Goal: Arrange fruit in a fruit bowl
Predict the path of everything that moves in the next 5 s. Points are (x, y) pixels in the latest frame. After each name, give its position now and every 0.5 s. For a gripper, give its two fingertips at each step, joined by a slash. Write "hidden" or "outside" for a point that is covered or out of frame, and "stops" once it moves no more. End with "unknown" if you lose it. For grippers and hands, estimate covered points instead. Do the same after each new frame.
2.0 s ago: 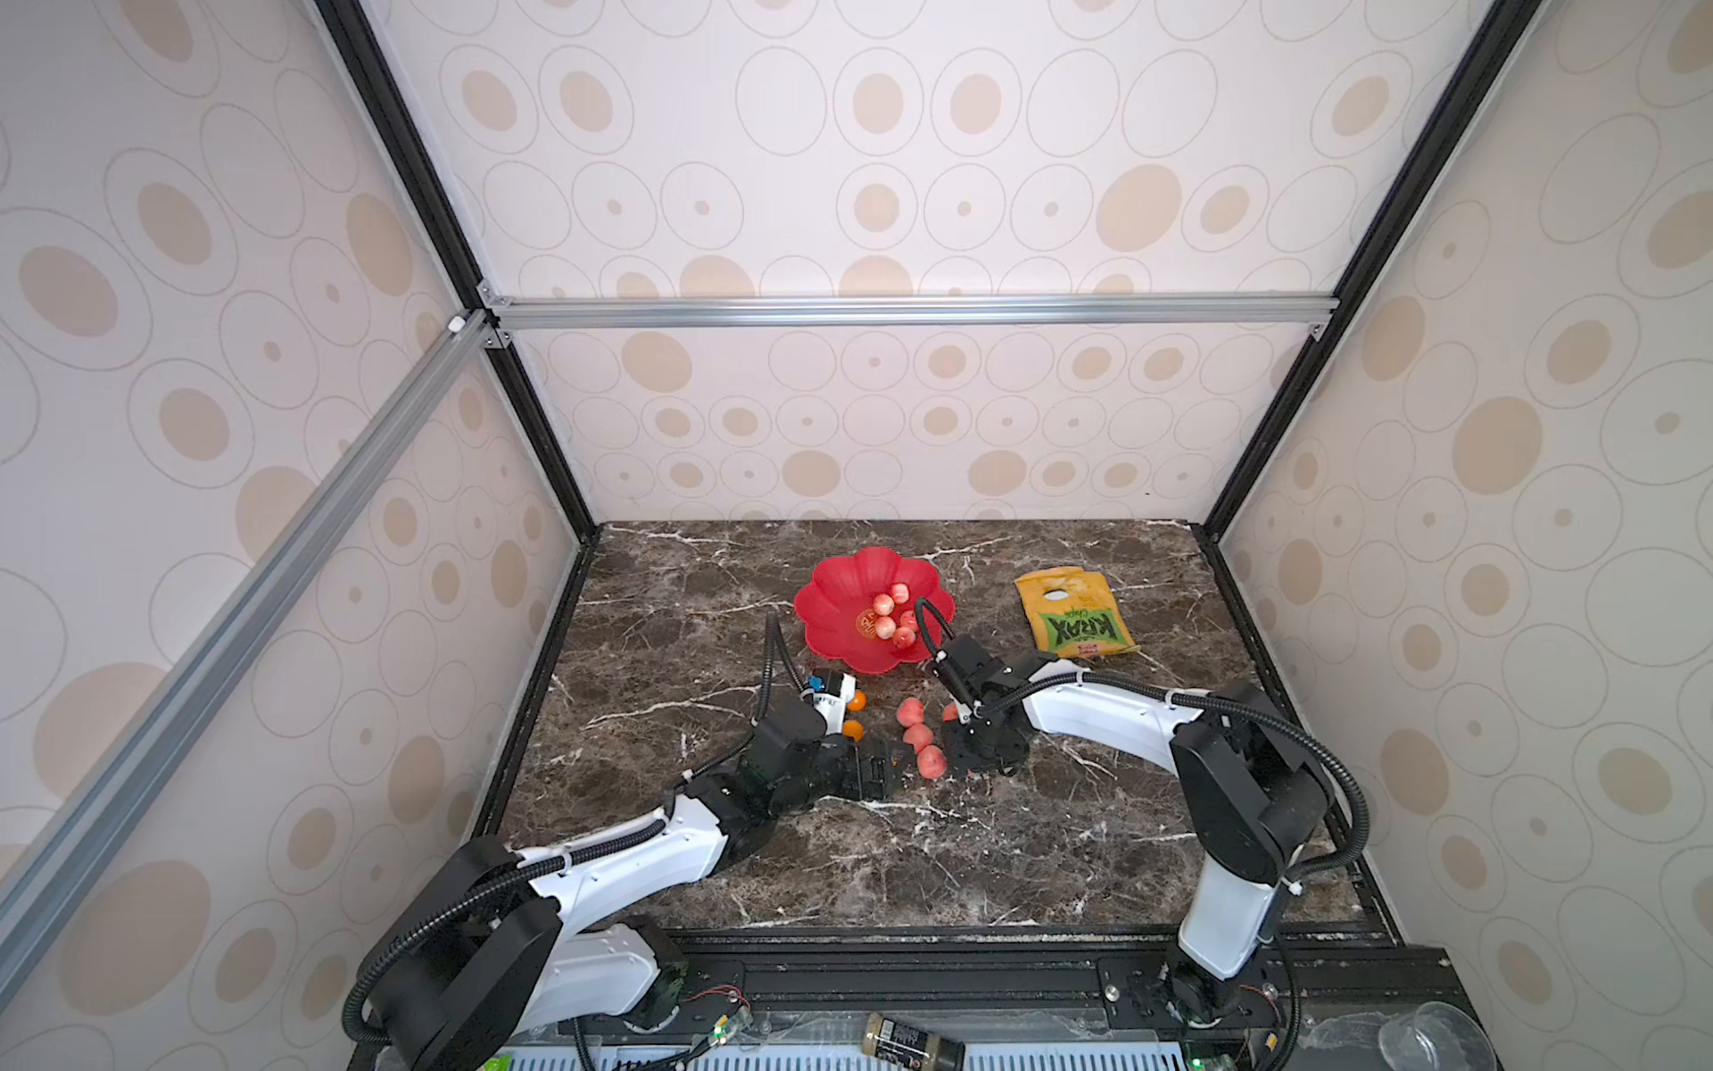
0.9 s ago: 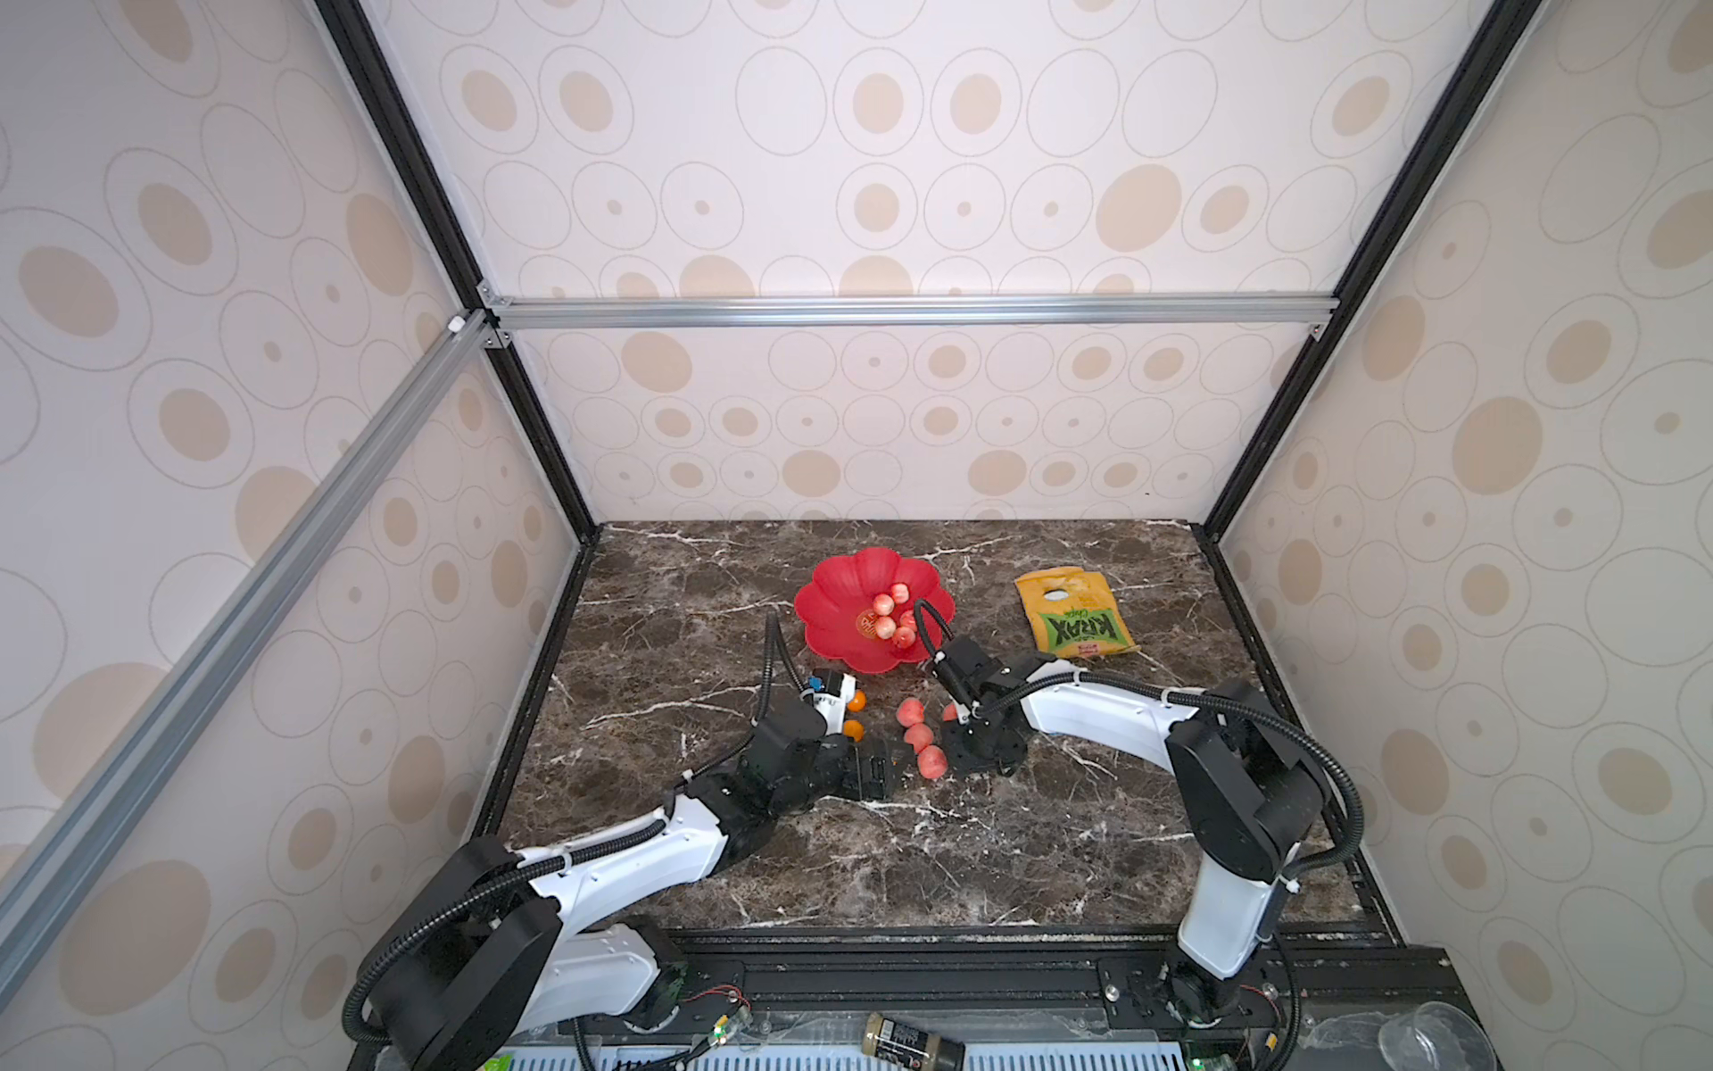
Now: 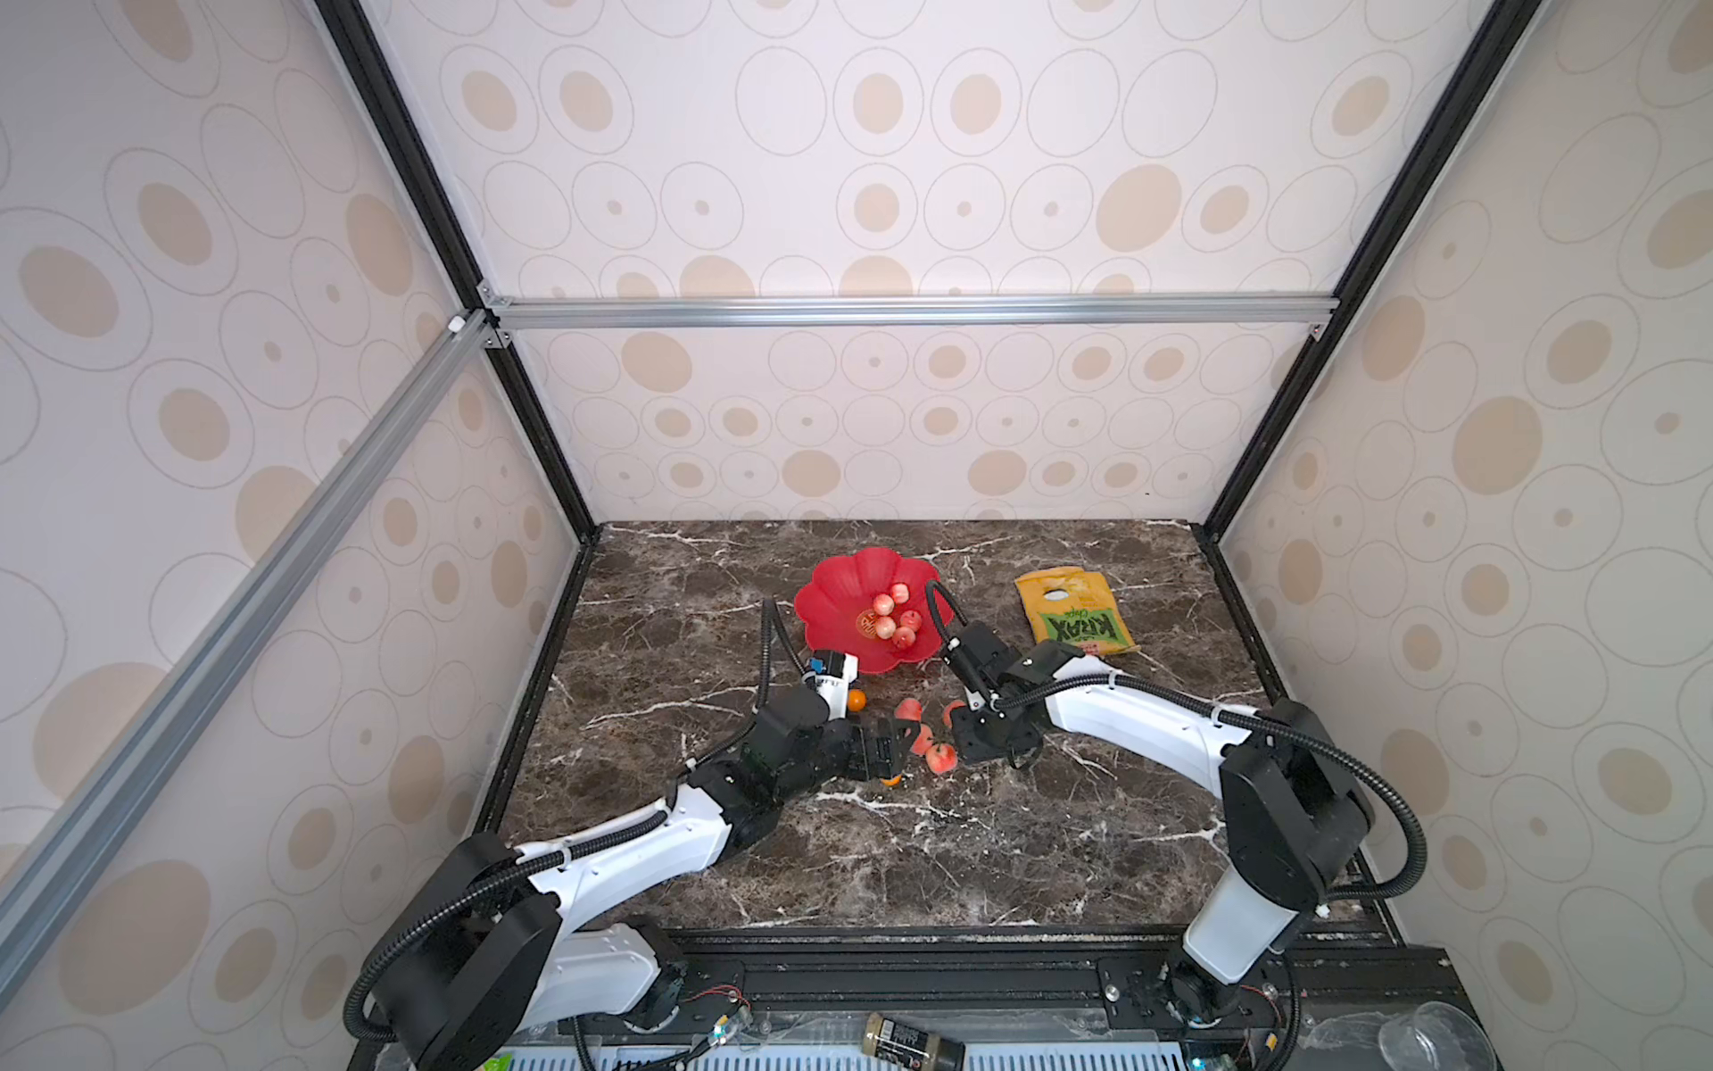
pink peach: (942, 758) (937, 790) stops
left gripper: (905, 768)/(915, 726) (905, 766)/(913, 723) (894, 757)/(904, 712) (857, 727)/(853, 686) (838, 682)/(825, 646) (834, 658)/(822, 624) (833, 641)/(822, 608) (831, 636)/(826, 604) (830, 635)/(832, 603) stops
right gripper: (964, 755)/(956, 723) (969, 750)/(961, 718) (969, 739)/(961, 706) (943, 704)/(935, 674) (896, 658)/(888, 628) (871, 632)/(864, 604) (852, 612)/(847, 585) (851, 606)/(845, 579) (854, 604)/(847, 577) (861, 604)/(853, 575) (879, 615)/(871, 582)

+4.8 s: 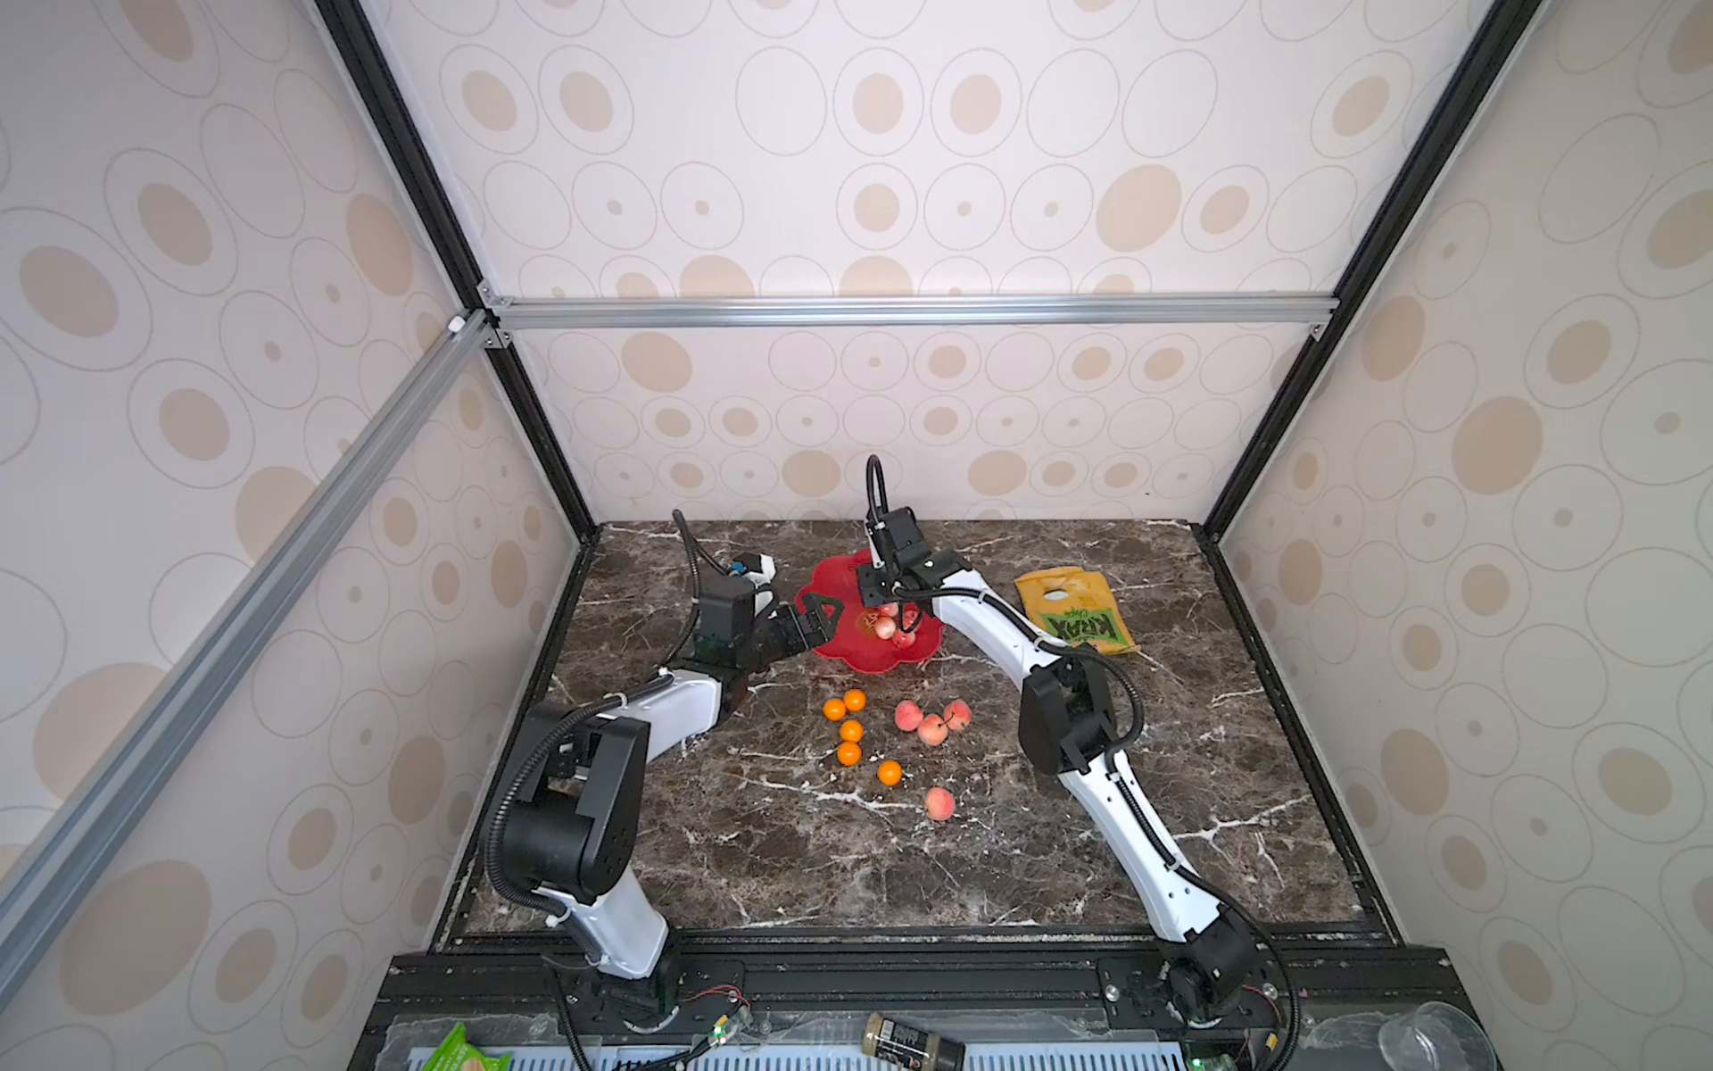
left gripper: (830, 635)/(838, 602) (840, 661)/(844, 626) (850, 688)/(850, 650) (876, 731)/(878, 690) (907, 774)/(918, 732) (913, 781)/(924, 740) stops
right gripper: (867, 605)/(859, 573) (897, 630)/(889, 597) (927, 655)/(919, 620) (960, 697)/(952, 661) (981, 743)/(972, 705) (977, 753)/(967, 715) (974, 759)/(963, 721) (971, 750)/(960, 714) (968, 741)/(957, 706) stops

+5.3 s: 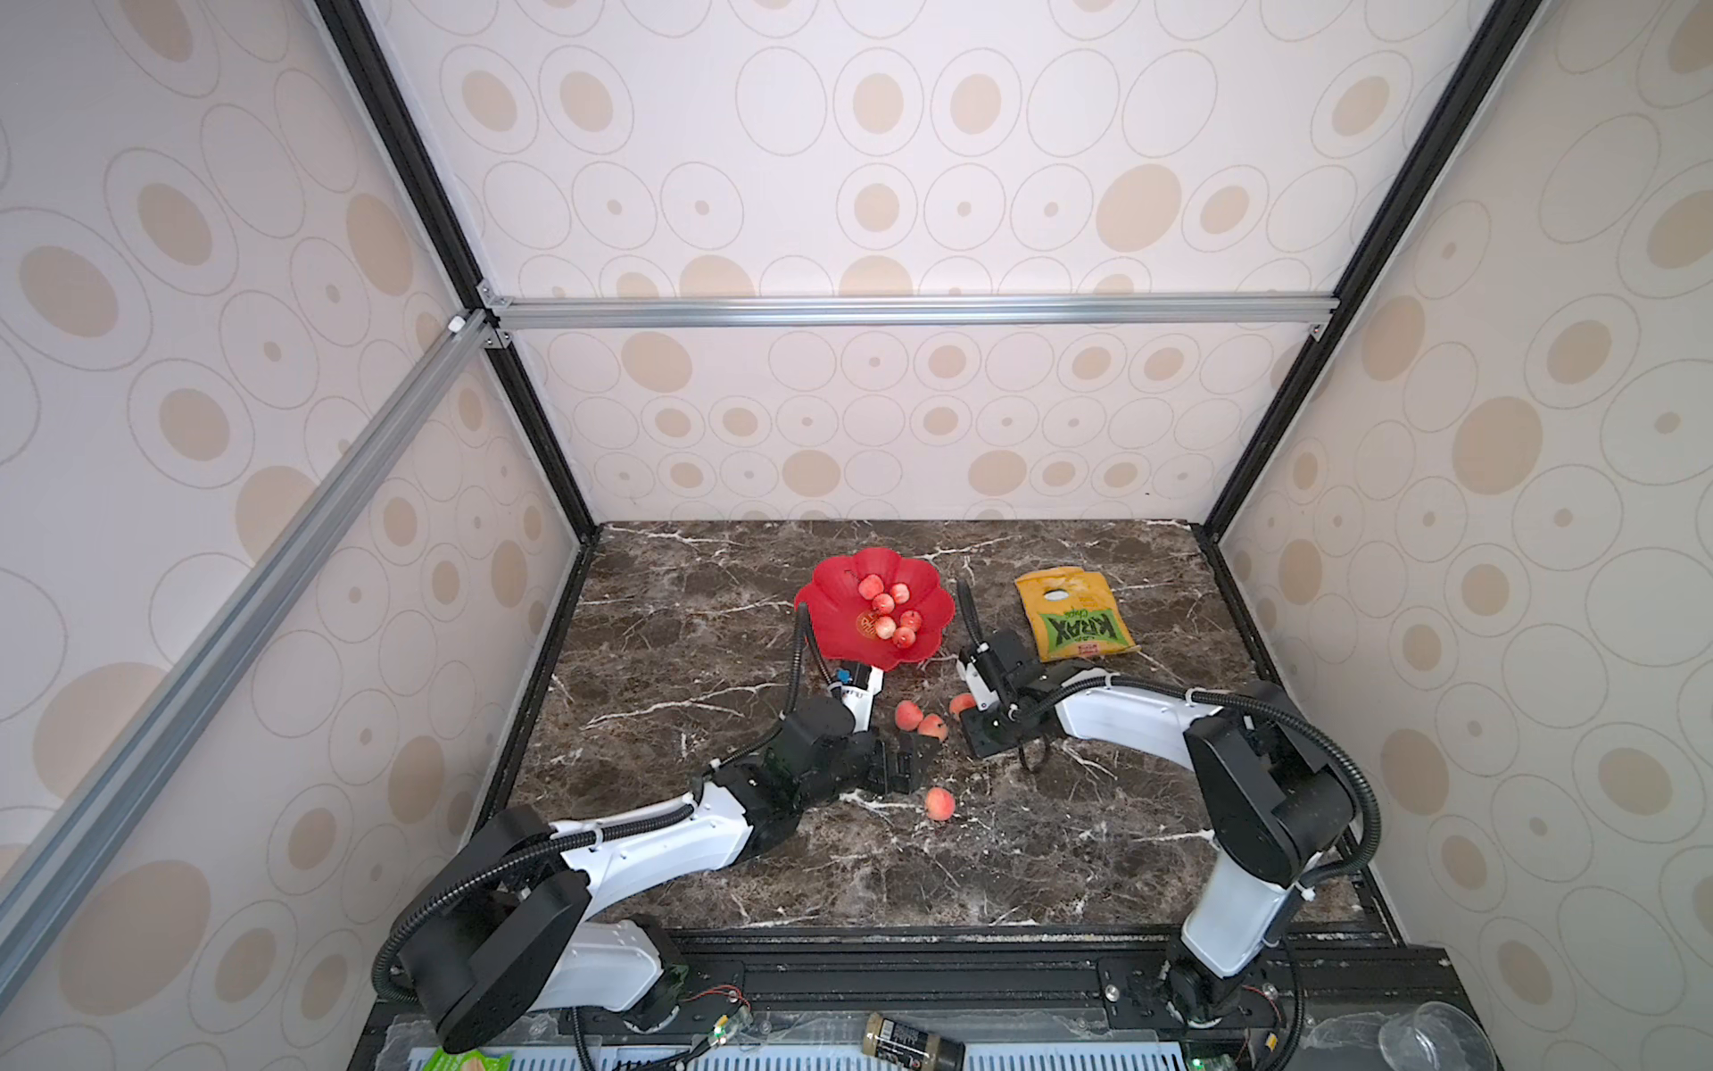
pink peach: (964, 707) (967, 693) (958, 664) (926, 634) (886, 610) (861, 591) stops
left gripper: (921, 785)/(931, 742) (921, 767)/(933, 724) (911, 730)/(920, 689) (889, 695)/(892, 654) (862, 672)/(862, 629) (844, 660)/(841, 617) (836, 652)/(831, 613) (829, 645)/(827, 610) stops
right gripper: (966, 728)/(964, 696) (972, 715)/(969, 683) (965, 685)/(962, 653) (933, 654)/(931, 623) (891, 629)/(891, 600) (863, 609)/(864, 580) (848, 606)/(851, 576) stops

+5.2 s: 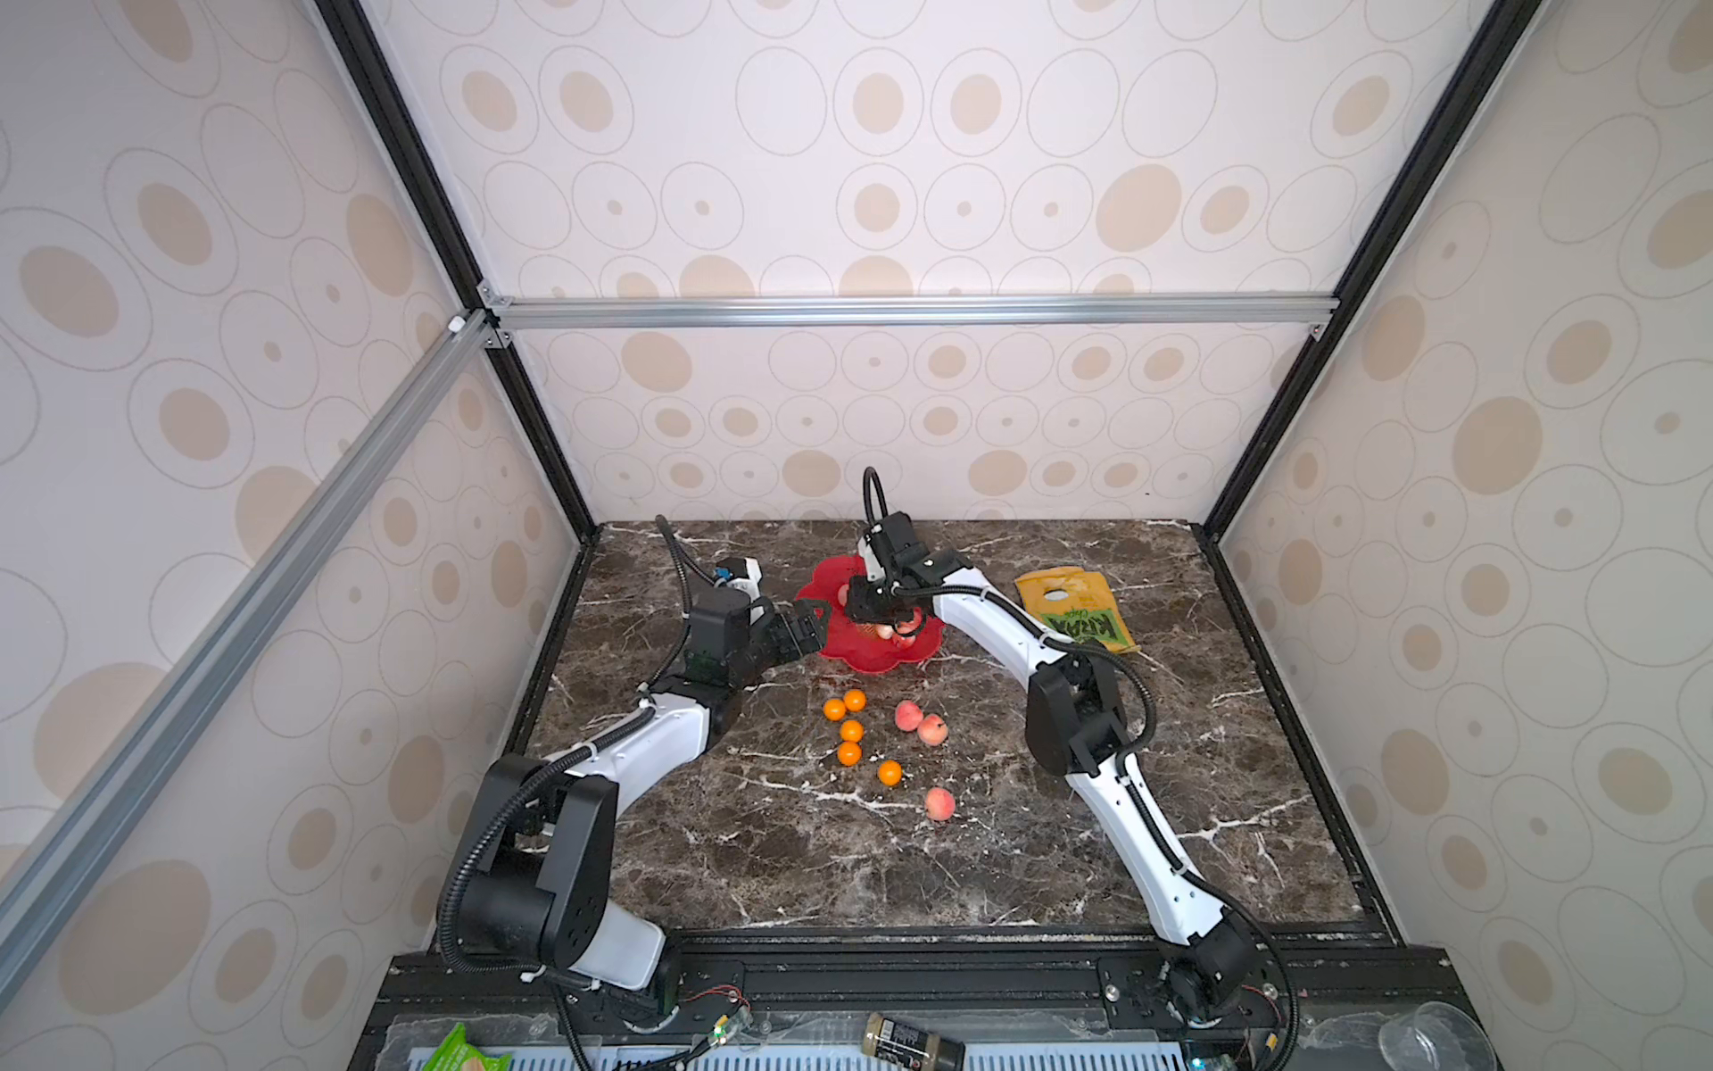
left gripper: (822, 643)/(822, 608) (816, 648)/(822, 613) (814, 669)/(814, 632) (854, 718)/(848, 675) (902, 758)/(910, 718) (908, 763)/(916, 723) (910, 766)/(919, 726) (910, 766)/(920, 726) (907, 758)/(918, 718) (904, 748)/(915, 708) (887, 726)/(895, 686)
right gripper: (851, 616)/(851, 581) (862, 619)/(862, 584) (905, 640)/(907, 608) (945, 683)/(942, 645) (950, 707)/(945, 669) (946, 718)/(941, 685) (944, 726)/(939, 695) (942, 730)/(937, 703) (945, 727)/(938, 702) (948, 723)/(939, 698) (943, 709)/(934, 684)

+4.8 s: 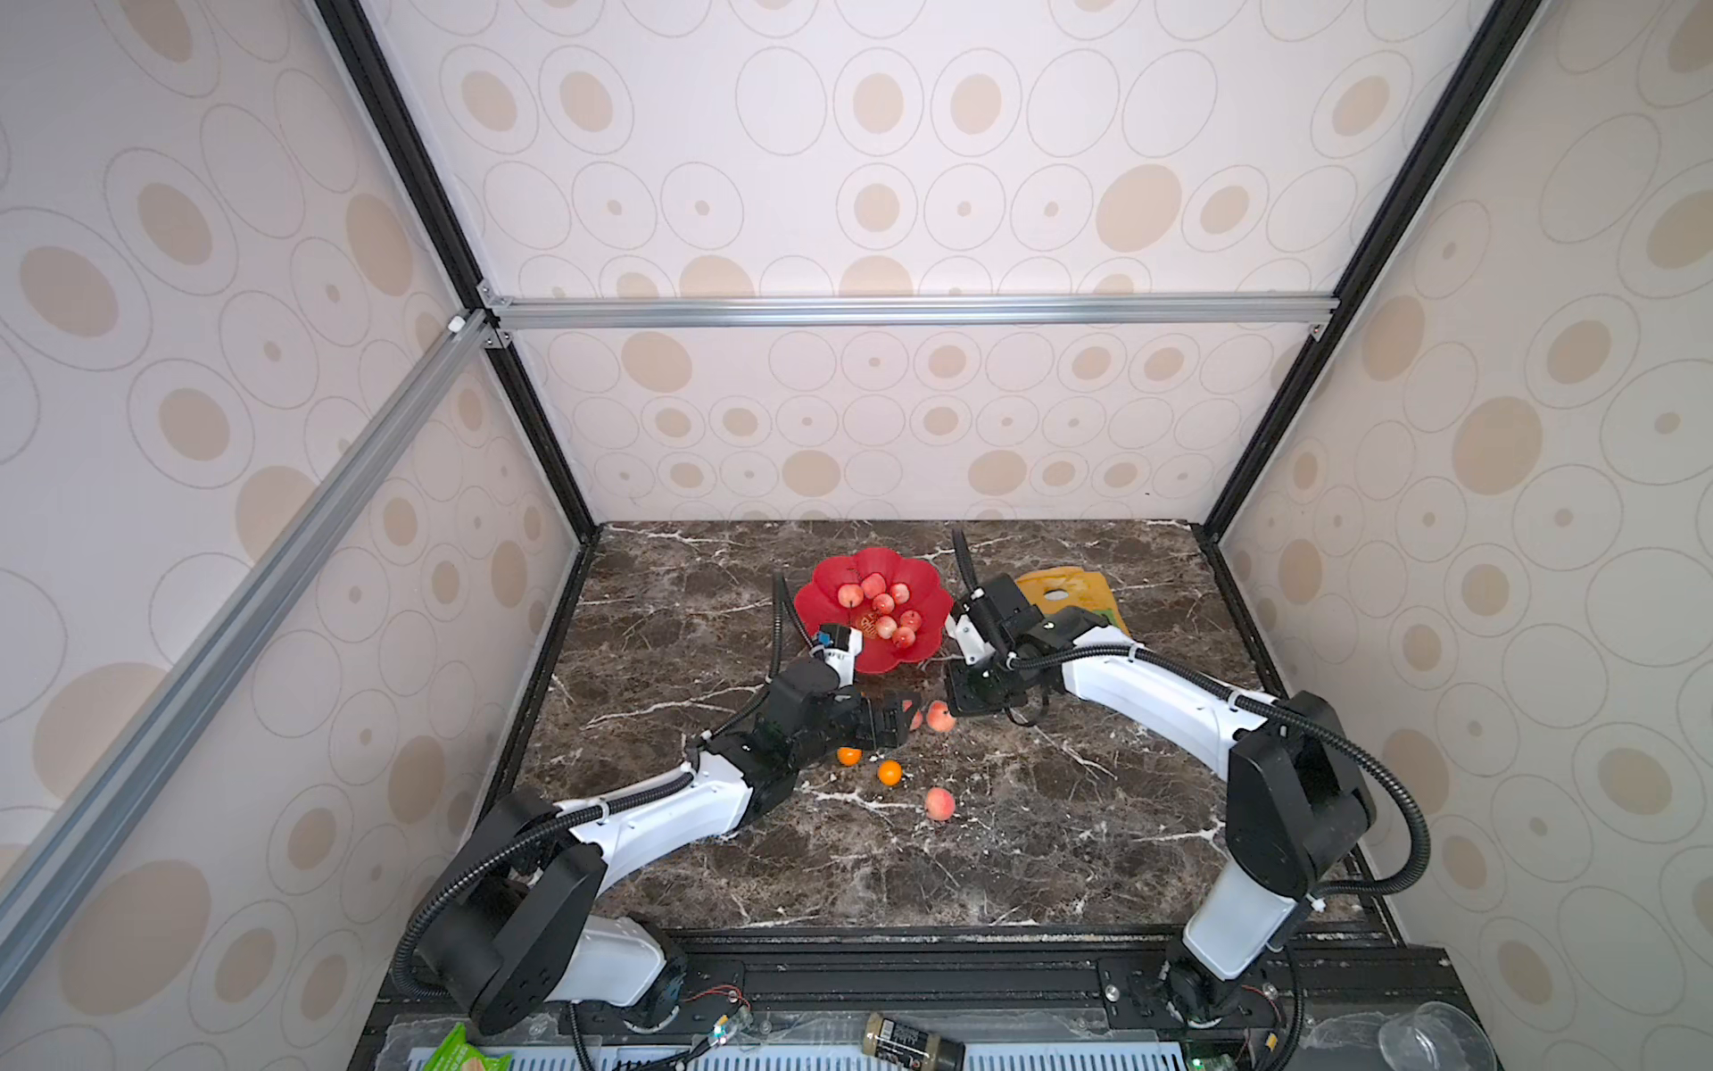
pink peach: (939, 715) (921, 685) (885, 637) (866, 620) (863, 617) stops
left gripper: (902, 742)/(913, 702) (865, 702)/(867, 661) (855, 675)/(851, 633) (845, 661)/(837, 621) (842, 653)/(834, 614) (839, 645)/(831, 607) (838, 640)/(832, 602) (841, 640)/(841, 603) (844, 642)/(846, 605) (846, 640)/(848, 605) (859, 670)/(865, 632)
right gripper: (950, 720)/(939, 696) (931, 691)/(926, 667) (895, 642)/(891, 618) (876, 628)/(874, 604) (873, 624)/(870, 600) (869, 621)/(867, 597) (867, 618)/(865, 593) (868, 616)/(865, 589) (871, 614)/(868, 585) (878, 608)/(873, 578) (909, 635)/(904, 604)

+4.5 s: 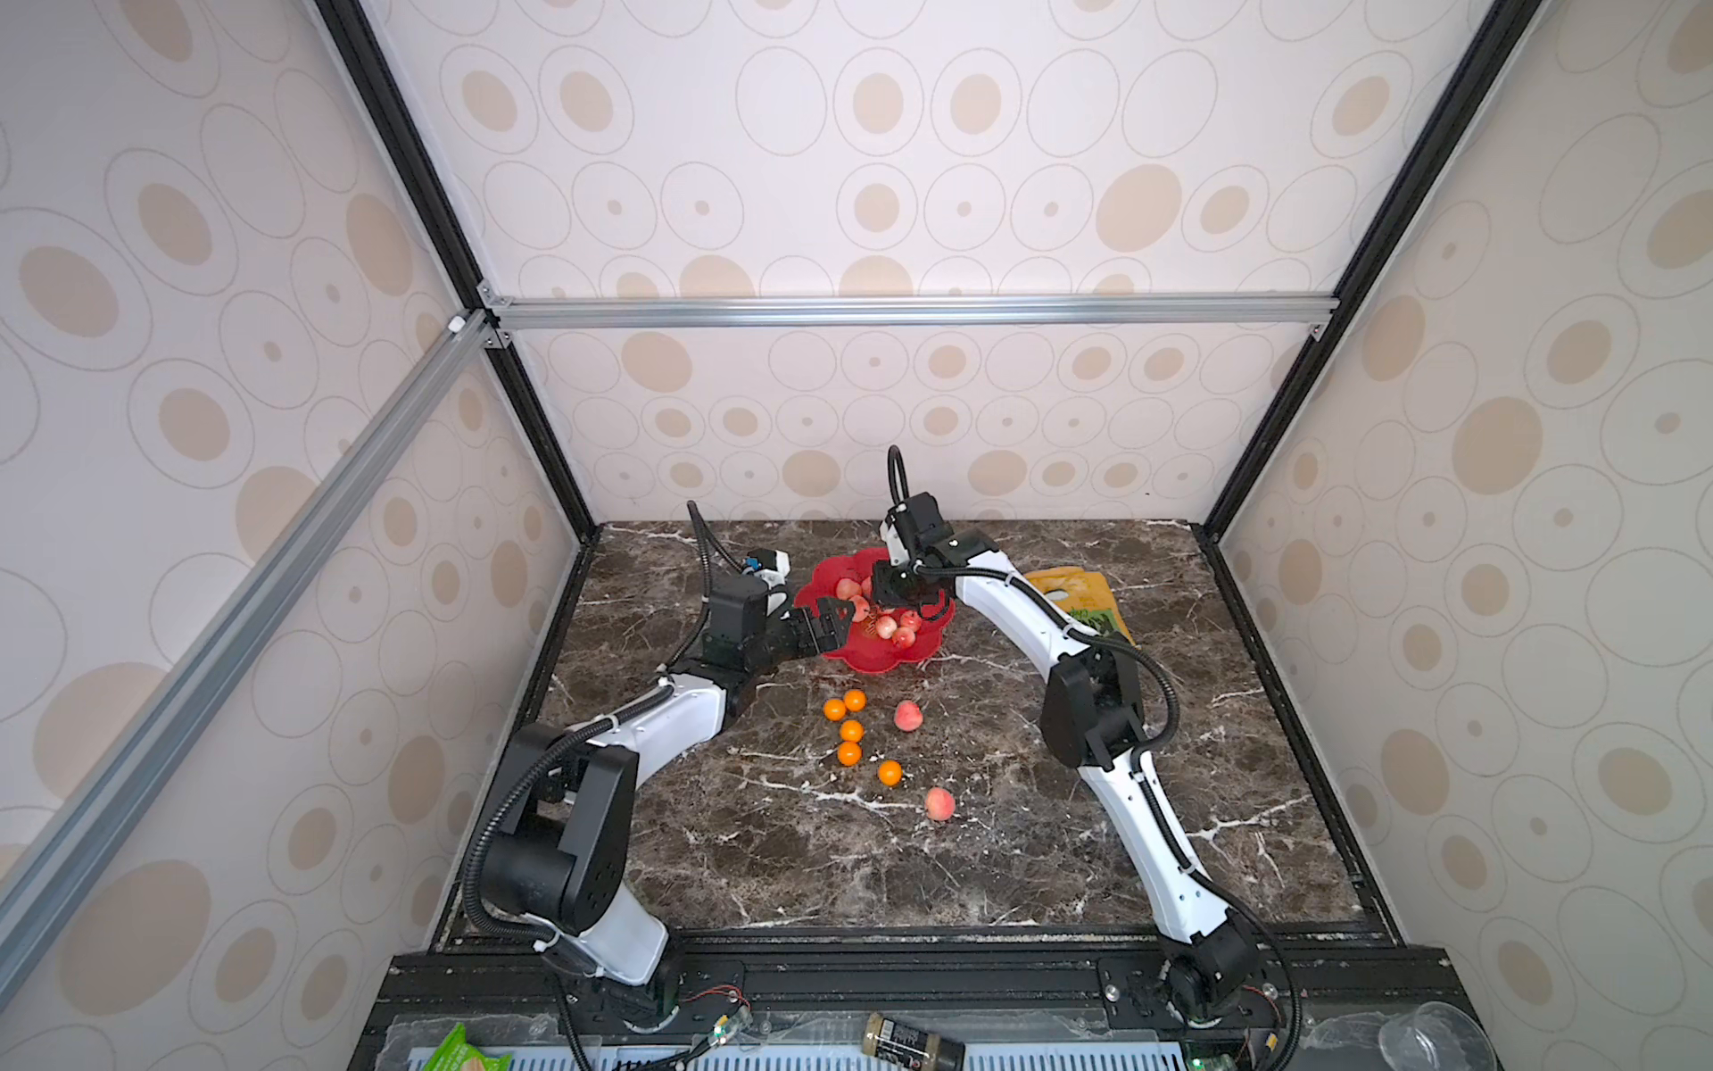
left gripper: (846, 640)/(848, 605) (859, 670)/(865, 632) (873, 703)/(880, 663) (886, 753)/(892, 711) (876, 793)/(879, 752) (869, 813)/(874, 773) (861, 820)/(864, 779) (846, 817)/(843, 771) stops
right gripper: (878, 608)/(873, 578) (909, 635)/(904, 604) (938, 669)/(932, 636) (955, 736)/(947, 700) (939, 805)/(933, 766) (923, 835)/(915, 793) (910, 841)/(898, 799) (897, 830)/(881, 787) (883, 821)/(869, 780) (870, 813)/(856, 775) (863, 809)/(850, 773)

